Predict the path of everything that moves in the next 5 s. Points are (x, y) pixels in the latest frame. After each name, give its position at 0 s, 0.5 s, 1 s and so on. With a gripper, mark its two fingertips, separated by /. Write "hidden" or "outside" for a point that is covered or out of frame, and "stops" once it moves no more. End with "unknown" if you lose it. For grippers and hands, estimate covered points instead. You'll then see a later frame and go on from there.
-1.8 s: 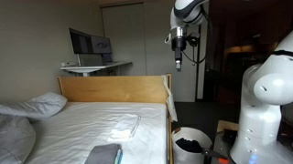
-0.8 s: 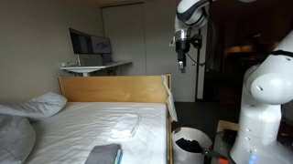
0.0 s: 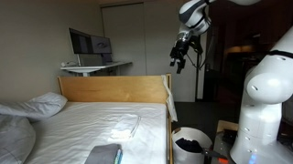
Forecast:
gripper: (178, 74)/(172, 67) (166, 88)/(157, 83) (158, 95)/(149, 90) (157, 95)/(147, 91) (155, 97)/(146, 93) (153, 101)/(143, 98) (150, 105)/(141, 103) (150, 106)/(140, 104) (150, 108)/(140, 106) (146, 111)/(136, 109) (144, 114)/(135, 113)

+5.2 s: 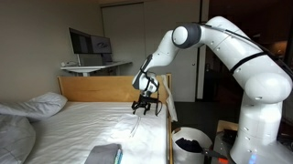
gripper: (144, 115)/(134, 114) (144, 118)/(134, 118) (146, 121)/(137, 121) (142, 125)/(133, 125) (138, 127)/(128, 127) (139, 129)/(130, 130) (136, 129)/(127, 129) (134, 129)/(125, 129) (133, 127)/(123, 127) (132, 135)/(123, 132) (129, 135)/(122, 129)

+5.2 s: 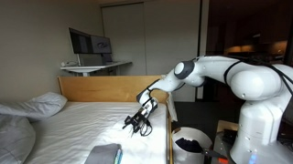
white folded cloth: (125, 127) (126, 127) (127, 127) (125, 126) (125, 121) (133, 115) (148, 109) (163, 105) (172, 104) (171, 105) (174, 106)
gripper: (128, 134)/(123, 129) (129, 132)/(126, 129) (131, 130)/(129, 127) (128, 123)/(127, 121) (127, 117)/(124, 114) (132, 112)/(129, 111) (143, 106)/(140, 105) (159, 104)/(156, 104) (166, 104)/(163, 104) stops

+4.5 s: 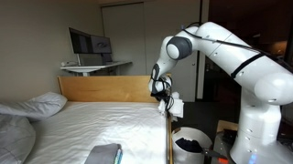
white folded cloth: (171, 105) (174, 106) (178, 106) (184, 107) (190, 107) (194, 108) (193, 117) (190, 136) (188, 145) stops
gripper: (165, 105)/(162, 105) (166, 105)/(164, 105) (174, 105)/(172, 104) (180, 105)/(178, 104) (187, 106)/(185, 105) (190, 107)/(189, 107) (191, 107)/(189, 106) (191, 105)/(187, 103) (190, 104)/(185, 102) (180, 105)/(174, 102) (171, 108)/(164, 105)

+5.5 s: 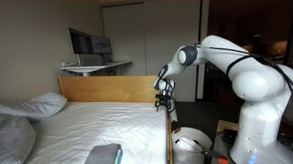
gripper: (167, 113)/(158, 112) (169, 116)/(160, 115) (169, 116)/(160, 115) (164, 120)/(155, 120) (156, 124)/(147, 124) (147, 129)/(138, 129) (142, 131)/(134, 130) (138, 134)/(131, 132) (138, 134)/(131, 131) (140, 134)/(132, 131) (133, 134)/(127, 131)

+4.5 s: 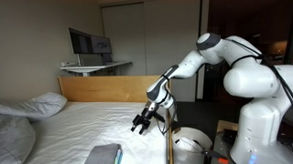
gripper: (140, 134)/(132, 131) (133, 135)/(126, 131) (128, 145)/(120, 142) (119, 161)/(110, 160) outside outside outside outside/(94, 162) outside outside outside

